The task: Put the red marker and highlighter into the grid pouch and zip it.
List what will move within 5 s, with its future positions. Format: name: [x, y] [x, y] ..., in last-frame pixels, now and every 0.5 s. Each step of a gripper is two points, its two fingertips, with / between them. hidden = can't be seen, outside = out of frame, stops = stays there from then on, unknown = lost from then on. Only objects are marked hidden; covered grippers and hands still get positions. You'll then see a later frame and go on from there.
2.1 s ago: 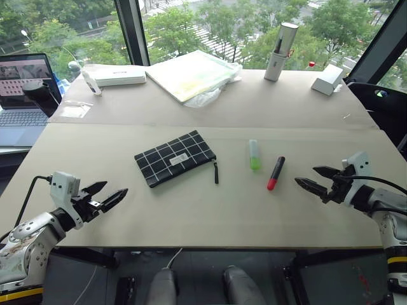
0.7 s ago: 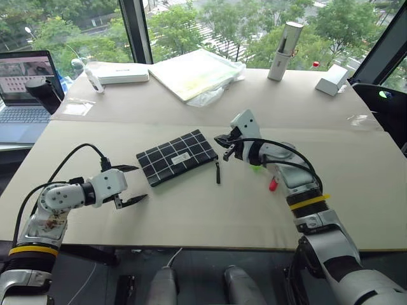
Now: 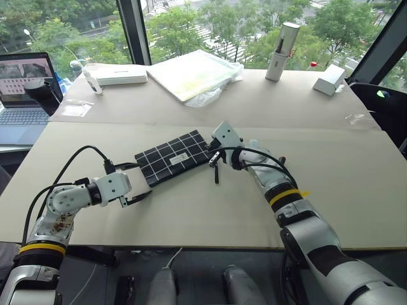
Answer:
black grid pouch: [176, 159] [176, 159] [178, 159] [178, 157] [178, 155] [179, 149] [181, 145] [182, 146] [183, 146] [185, 149] [187, 149]
left gripper: [142, 165]/[153, 191] [146, 162]/[156, 188] [159, 156]/[166, 179] [168, 166]/[170, 174] [172, 168]/[170, 171] [170, 164]/[169, 167] [171, 158]/[169, 161] [172, 160]/[170, 163] [173, 160]/[171, 163] [174, 161]/[173, 164] [176, 161]/[174, 164]
right gripper: [208, 147]/[206, 149] [205, 154]/[203, 156] [206, 158]/[204, 160] [208, 158]/[206, 160] [213, 154]/[209, 157] [232, 140]/[219, 148] [235, 146]/[218, 155] [227, 149]/[209, 156] [213, 155]/[207, 157] [192, 167]/[189, 170] [179, 168]/[176, 172]

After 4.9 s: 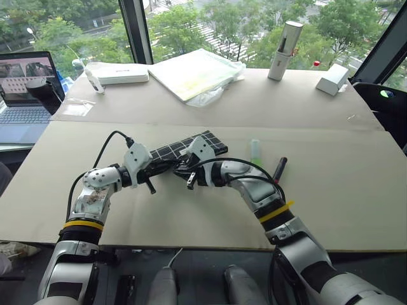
black grid pouch: [187, 149] [190, 148] [197, 149] [200, 149] [199, 149] [199, 149] [198, 149] [198, 150] [198, 150] [200, 151] [196, 157]
red and black marker: [276, 173] [276, 173] [276, 173] [277, 174] [278, 175] [280, 173] [271, 153] [249, 148] [246, 151] [226, 152] hidden
left gripper: [176, 161]/[174, 164] [180, 160]/[178, 162] [186, 158]/[184, 160] [188, 157]/[187, 160] [187, 158]/[185, 160] [186, 158]/[185, 161] [185, 159]/[184, 162] [185, 161]/[184, 163] stops
right gripper: [176, 170]/[173, 172] [208, 163]/[201, 171] [262, 160]/[249, 166] [284, 163]/[272, 167] [281, 169]/[271, 172] [282, 171]/[277, 173] [273, 153]/[269, 157] [251, 145]/[249, 152] [247, 147]/[245, 154] [227, 149]/[226, 156] [195, 154]/[195, 163]

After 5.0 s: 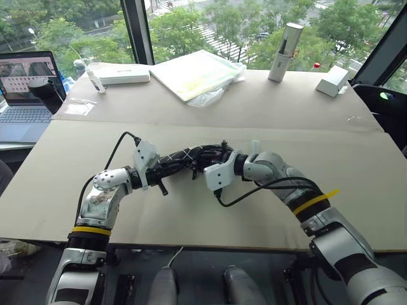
black grid pouch: [196, 157] [198, 152] [199, 153] [200, 153] [200, 154] [200, 154] [200, 154] [199, 153] [198, 153] [202, 152] [207, 151]
green highlighter: [255, 155] [255, 155] [254, 154] [253, 153] [253, 152] [254, 139] [247, 150] [245, 157] [239, 158] [225, 157] [213, 156]
right gripper: [195, 154]/[195, 163] [233, 119]/[223, 142] [248, 132]/[236, 149] [255, 145]/[244, 156] [261, 154]/[251, 161] [266, 138]/[258, 149] [259, 147]/[254, 159] [256, 153]/[252, 165] [249, 153]/[246, 165] [231, 148]/[230, 163] [216, 142]/[214, 160]

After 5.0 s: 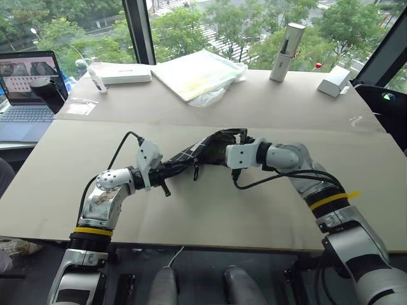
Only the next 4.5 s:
black grid pouch: [207, 151] [207, 152] [207, 154] [207, 155] [208, 155] [210, 155] [212, 156] [214, 156] [228, 162] [247, 173]
left gripper: [189, 164]/[188, 166] [190, 164]/[189, 166] [192, 164]/[191, 166] [193, 164]/[192, 166] [194, 164]/[193, 166] [195, 165]/[194, 168] [197, 166]/[195, 169] [198, 167]/[196, 170] [210, 168]/[208, 171] [221, 170]/[219, 175]
right gripper: [216, 142]/[214, 160] [210, 152]/[208, 166] [205, 162]/[201, 171] [198, 173]/[196, 176] [203, 170]/[202, 173] [232, 166]/[227, 169] [258, 162]/[251, 166] [273, 168]/[261, 178] [308, 176]/[296, 189] [308, 179]/[296, 190]

